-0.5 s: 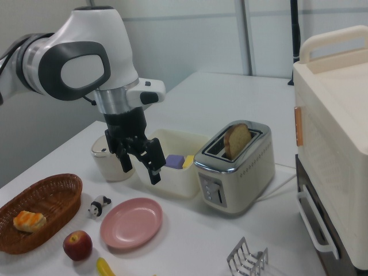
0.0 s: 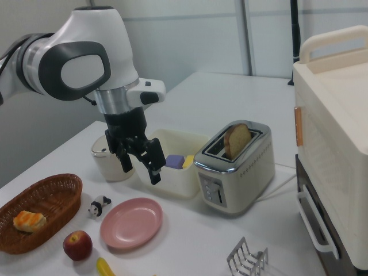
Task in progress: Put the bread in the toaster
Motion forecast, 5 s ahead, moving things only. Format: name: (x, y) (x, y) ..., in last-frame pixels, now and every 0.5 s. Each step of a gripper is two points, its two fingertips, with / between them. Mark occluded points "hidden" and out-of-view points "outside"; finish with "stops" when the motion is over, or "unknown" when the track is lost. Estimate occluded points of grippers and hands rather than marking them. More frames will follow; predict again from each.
gripper: (157, 182)/(131, 171) (156, 182)/(130, 171) (161, 175)/(135, 166) (174, 173)/(148, 164) (175, 174)/(149, 165) (177, 177)/(151, 168) (212, 204)/(186, 193) (239, 226)/(214, 215) (255, 241)/(228, 231) (255, 228)/(228, 219) (242, 169)/(218, 160)

